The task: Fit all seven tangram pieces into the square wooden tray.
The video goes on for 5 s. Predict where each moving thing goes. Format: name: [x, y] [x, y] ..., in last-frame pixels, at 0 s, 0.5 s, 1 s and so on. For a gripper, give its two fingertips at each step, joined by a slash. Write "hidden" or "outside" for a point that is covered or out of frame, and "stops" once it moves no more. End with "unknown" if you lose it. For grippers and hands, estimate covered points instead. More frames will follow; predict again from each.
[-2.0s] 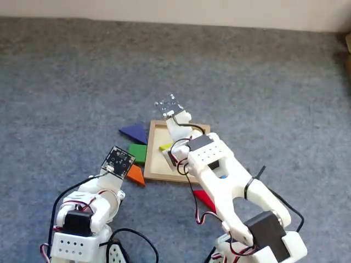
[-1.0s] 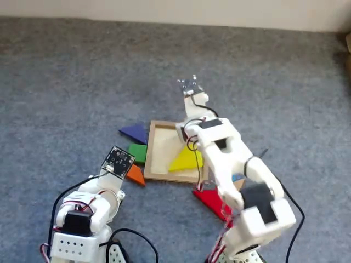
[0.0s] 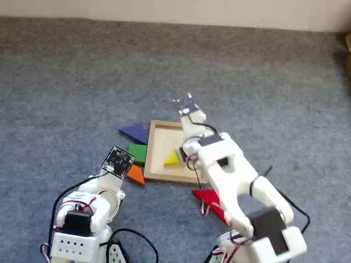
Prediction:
large yellow triangle: [185, 155] [178, 145] [181, 152] [183, 155] [182, 147] [182, 137] [182, 134] stops
right gripper: [191, 157]/[199, 153] [180, 146]/[188, 144] [187, 141]/[195, 140] [189, 159]/[197, 158] [183, 163]/[191, 161] [186, 153]/[195, 151] [199, 153]/[210, 152] [209, 166]/[221, 163] [212, 193]/[225, 187] [212, 208]/[226, 200] [211, 207]/[226, 199]

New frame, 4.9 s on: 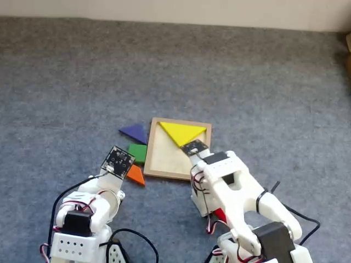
large red triangle: [218, 202] [217, 200] [214, 194] [211, 188] [210, 186] [211, 187] [214, 191] [217, 198] [218, 202] [220, 202] [222, 198]
right gripper: [211, 208]/[226, 199] [211, 205]/[225, 197] [207, 199]/[222, 190] [204, 192]/[219, 184] [204, 191]/[218, 180] [206, 194]/[219, 182] [209, 198]/[222, 187] [211, 206]/[224, 194] [211, 208]/[225, 197] [212, 208]/[226, 197] [210, 199]/[224, 188]

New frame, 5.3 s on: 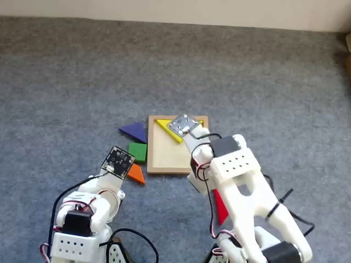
right gripper: [207, 188]/[222, 178] [206, 192]/[222, 185] [213, 195]/[229, 190] [218, 198]/[234, 196] [217, 201]/[234, 198] [217, 203]/[233, 200] [215, 203]/[232, 199] [214, 199]/[230, 196] [213, 195]/[229, 191] [214, 195]/[229, 191] [214, 198]/[229, 192]

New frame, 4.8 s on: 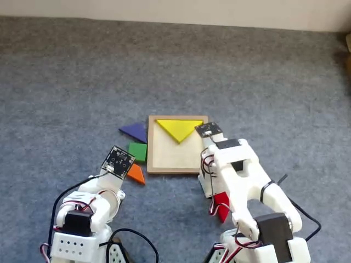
large red triangle: [222, 197] [223, 209] [223, 209] [222, 210] [219, 212] [213, 216] [209, 220] [209, 220] [208, 220] [210, 218] [201, 227]
right gripper: [214, 196]/[229, 191] [214, 199]/[229, 195] [213, 200]/[229, 198] [211, 206]/[228, 205] [211, 205]/[228, 203] [203, 200]/[220, 197] [197, 198]/[214, 194] [199, 204]/[216, 203] [199, 208]/[216, 208] [200, 204]/[217, 203] [197, 200]/[214, 198]

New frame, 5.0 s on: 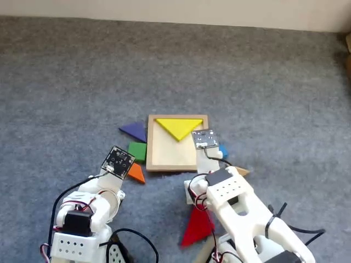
left gripper: [104, 189]/[109, 191] [104, 189]/[109, 191] [104, 189]/[109, 191] [104, 189]/[109, 191] [104, 189]/[109, 191] [104, 189]/[109, 191] [104, 189]/[109, 191] [104, 189]/[109, 191] [105, 185]/[112, 189] [106, 163]/[127, 176] [145, 193]/[167, 211]
right gripper: [197, 200]/[214, 198] [200, 208]/[216, 204] [202, 216]/[217, 210] [201, 218]/[217, 211] [197, 212]/[213, 206] [204, 180]/[220, 179] [227, 168]/[244, 169] [250, 183]/[265, 188] [261, 197]/[273, 204] [266, 200]/[276, 206] [267, 200]/[276, 207]

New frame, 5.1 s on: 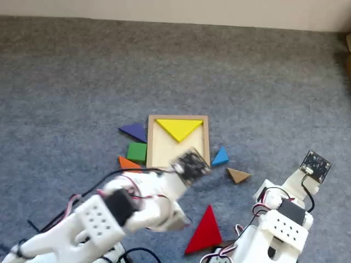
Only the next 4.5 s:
left gripper: [155, 202]/[175, 220] [180, 213]/[189, 231] [196, 216]/[202, 236] [202, 212]/[210, 232] [194, 201]/[205, 220] [179, 179]/[194, 198] [139, 167]/[162, 182] [93, 156]/[126, 161] [88, 171]/[109, 173] [84, 185]/[94, 185]
right gripper: [267, 200]/[276, 207] [267, 200]/[276, 207] [267, 200]/[276, 207] [269, 201]/[279, 208] [270, 201]/[280, 208] [270, 201]/[280, 208] [270, 201]/[280, 208] [270, 201]/[280, 208] [265, 197]/[275, 203] [259, 185]/[270, 189]

